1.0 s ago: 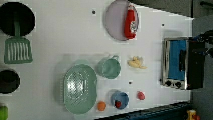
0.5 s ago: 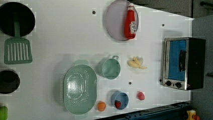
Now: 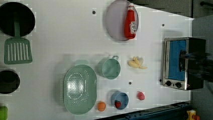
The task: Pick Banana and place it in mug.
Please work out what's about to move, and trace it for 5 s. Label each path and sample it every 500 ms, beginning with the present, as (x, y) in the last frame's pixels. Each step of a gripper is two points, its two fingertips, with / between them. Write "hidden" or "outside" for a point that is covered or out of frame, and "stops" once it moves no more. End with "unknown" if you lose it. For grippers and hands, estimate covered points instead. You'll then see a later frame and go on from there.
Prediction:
peeled toy banana: (136, 63) (136, 63) (136, 63) (136, 64) (136, 63) (150, 60) (165, 68) (142, 72) (119, 76) (113, 76) (110, 75)
robot gripper: (180, 56)/(185, 70) (145, 65)/(154, 75) (138, 59)/(145, 69) (136, 60)/(141, 69) (137, 61)/(139, 66) (153, 58)/(153, 63) (170, 66)/(171, 72) (147, 70)/(148, 76) (123, 73)/(125, 80) (116, 73)/(118, 81) (119, 70)/(124, 80)

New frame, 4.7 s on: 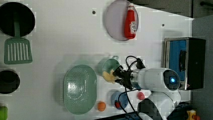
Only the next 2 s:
peeled toy banana: (110, 77) (110, 74) (110, 71) stops
robot gripper: (112, 74)/(115, 81) (125, 68)/(130, 79) (137, 62)/(146, 77) outside outside

